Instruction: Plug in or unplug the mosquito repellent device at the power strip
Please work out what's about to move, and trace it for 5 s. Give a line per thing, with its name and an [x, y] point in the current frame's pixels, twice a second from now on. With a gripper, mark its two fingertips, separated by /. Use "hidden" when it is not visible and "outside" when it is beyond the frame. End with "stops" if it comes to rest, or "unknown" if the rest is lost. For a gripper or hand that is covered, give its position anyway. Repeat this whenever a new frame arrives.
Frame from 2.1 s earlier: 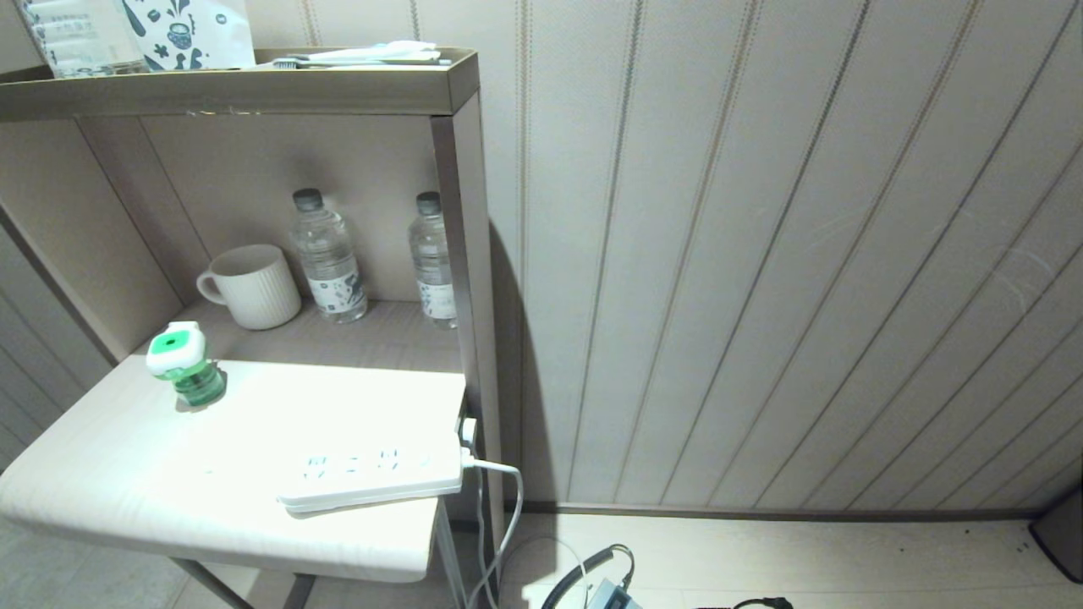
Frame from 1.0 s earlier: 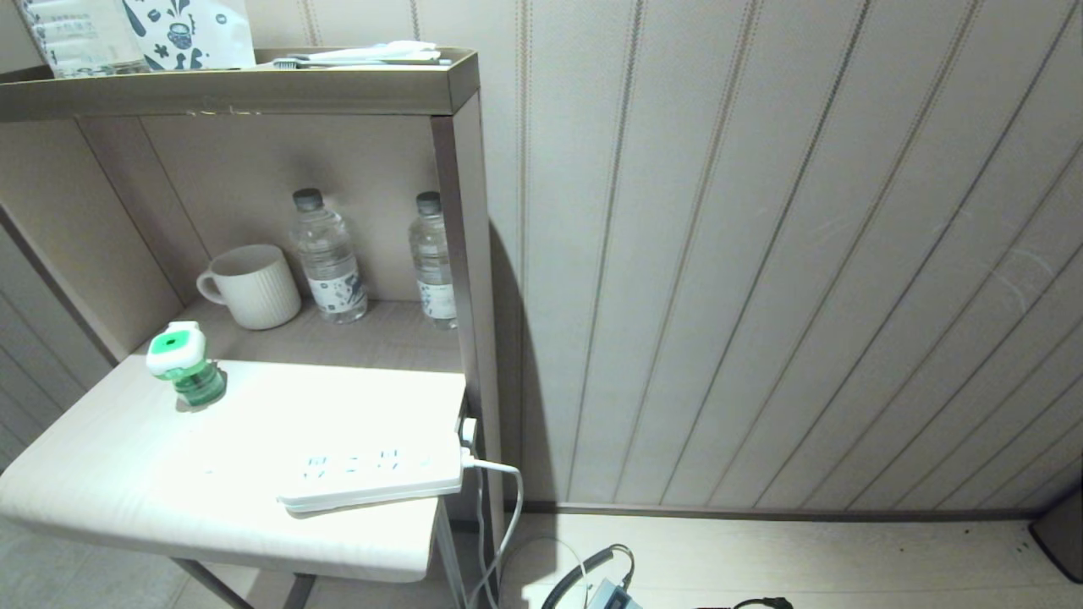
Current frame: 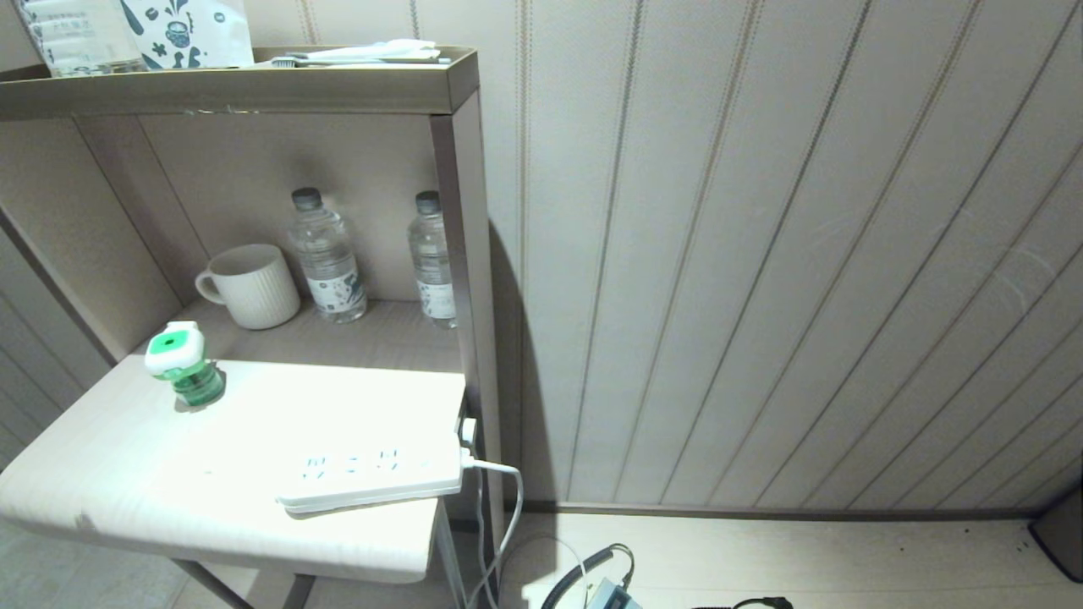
robot's left gripper: outside outside outside outside/[17, 321] outside/[90, 319] [65, 357]/[169, 321] [103, 364]/[205, 331] [138, 361]/[232, 330] [143, 364]/[236, 333] [140, 353]/[233, 322] [143, 354]/[235, 324]

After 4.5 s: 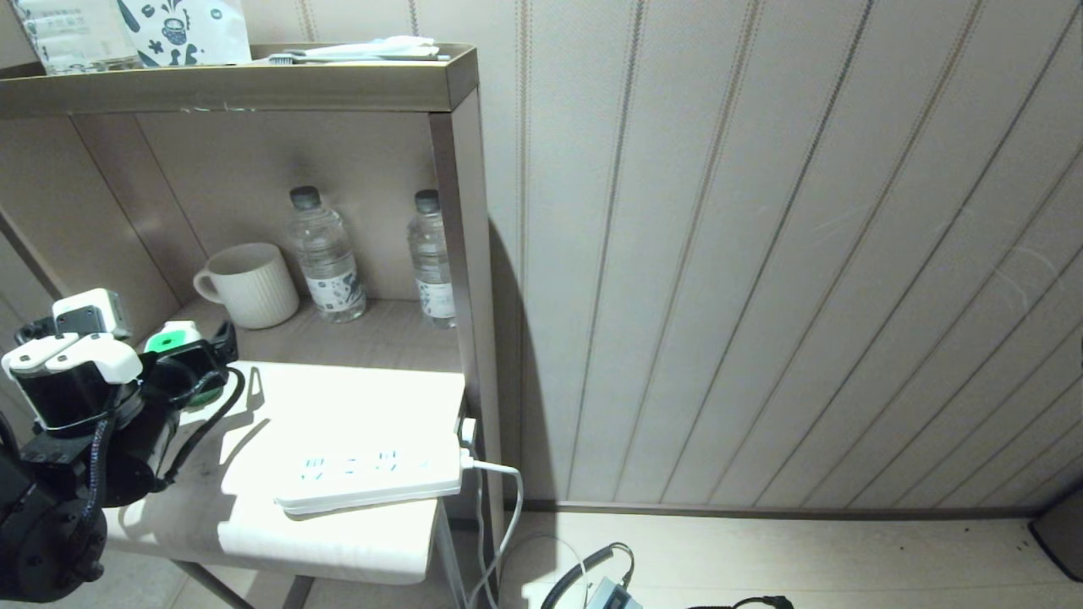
green mosquito repellent device: [186, 364] [189, 363] [191, 362] [190, 359] [140, 345] [74, 329] [41, 354] [38, 414] [94, 448] [195, 461] [231, 462]
robot's left gripper: [140, 354]/[233, 323] [143, 354]/[235, 323] [163, 348]/[218, 329] [167, 346]/[213, 331] [117, 310]/[171, 295] [50, 308]/[117, 293] outside/[34, 253] [5, 356]/[77, 347] [110, 422]/[180, 401] [212, 437]/[278, 420] [236, 438]/[300, 422]

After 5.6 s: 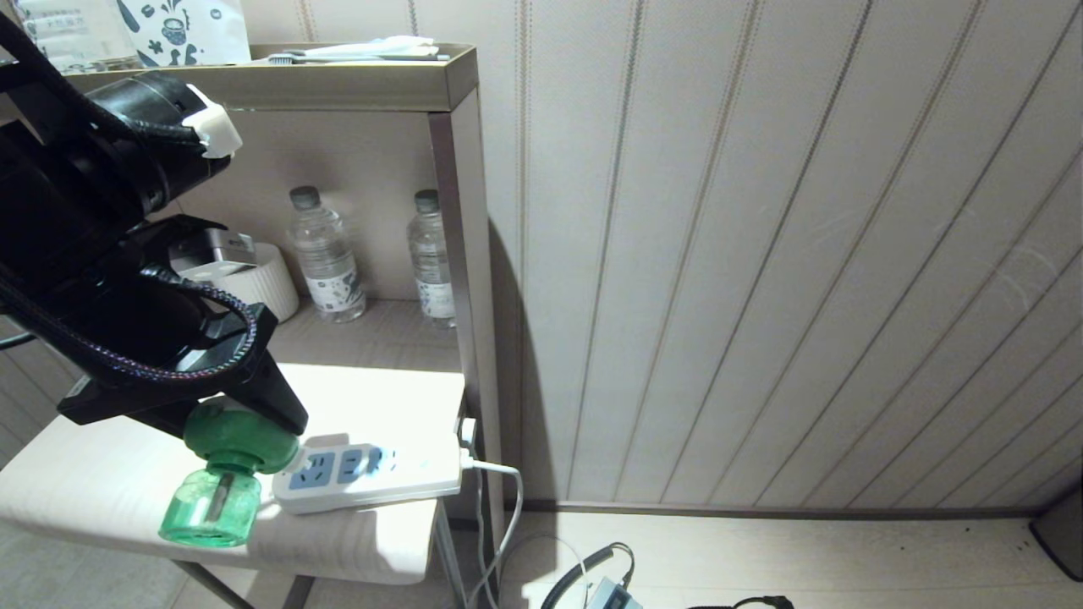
green mosquito repellent device: [233, 464] [242, 462] [245, 466] [242, 469] [242, 472] [243, 481] [276, 492] [298, 505] [318, 505] [331, 503] [329, 511]
white power strip: [372, 470] [372, 470] [372, 470] [372, 470] [374, 474] [383, 501] [393, 528] stops
robot's left gripper: [236, 441]/[301, 424] [243, 441]/[308, 425] [246, 444]/[311, 428] [245, 446]/[309, 430] [243, 449]/[308, 432] [244, 458]/[310, 440] [271, 476]/[336, 453] [286, 488]/[345, 468] [306, 491]/[361, 471] [320, 490]/[373, 470] [317, 502]/[370, 484]

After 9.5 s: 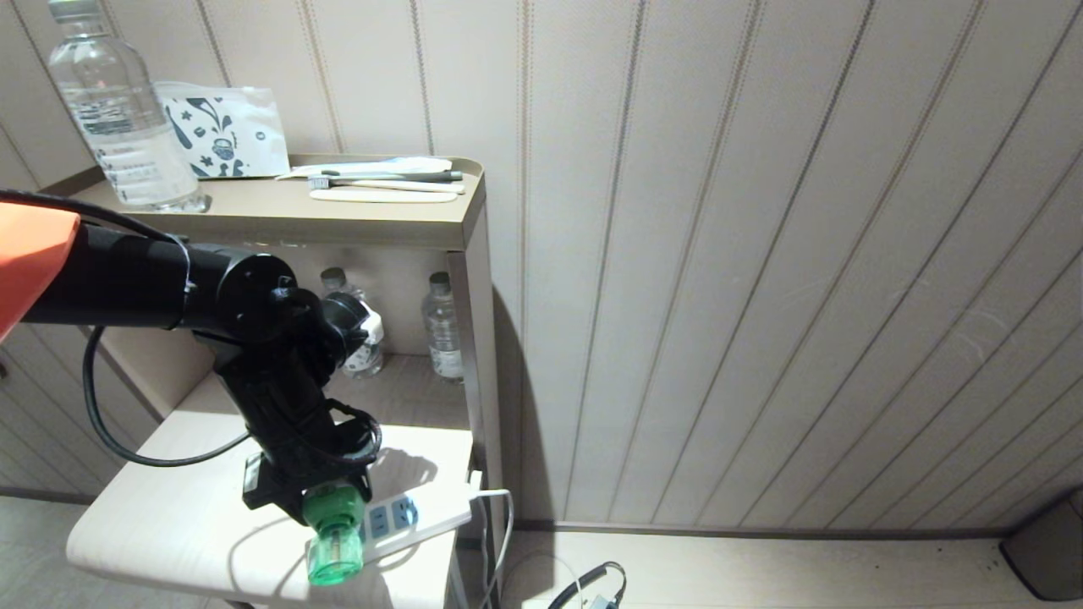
robot's left gripper: [322, 517]/[372, 496] [318, 516]/[369, 494] [318, 519]/[368, 497] [315, 519]/[364, 496] [321, 512]/[369, 490] [324, 509]/[371, 487] [324, 510]/[372, 489] [316, 514]/[364, 495] [311, 515]/[359, 497] [302, 524]/[351, 508] [301, 527]/[349, 512]

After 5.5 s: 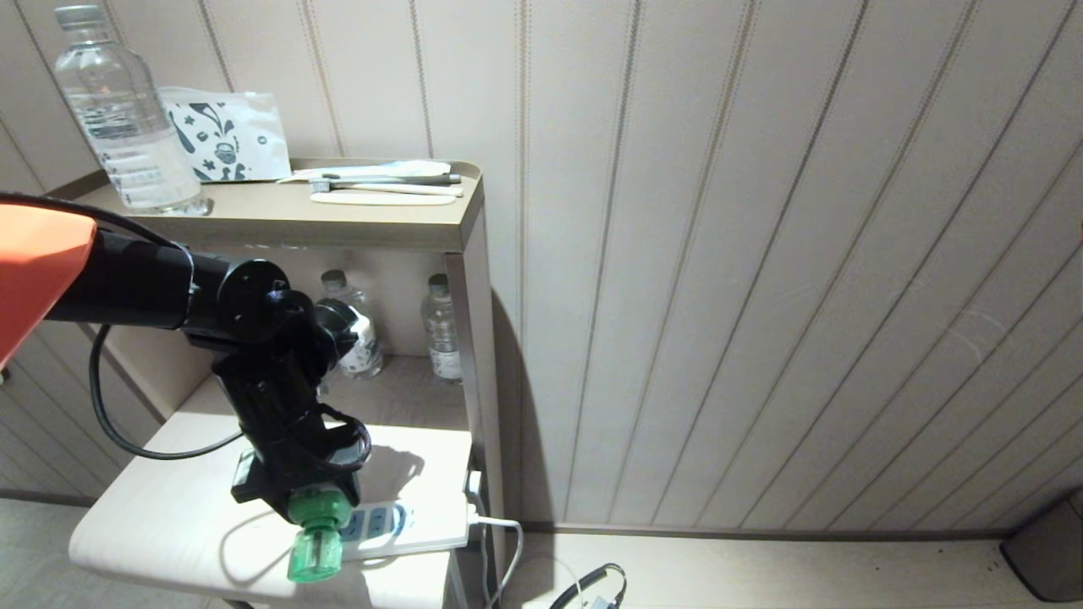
robot's left gripper: [297, 525]/[347, 511] [300, 514]/[350, 501] [303, 505]/[354, 490] [310, 505]/[361, 491] [320, 518]/[370, 499] [316, 528]/[367, 509] [308, 530]/[360, 510] [304, 530]/[356, 511] [310, 522]/[361, 503] stops

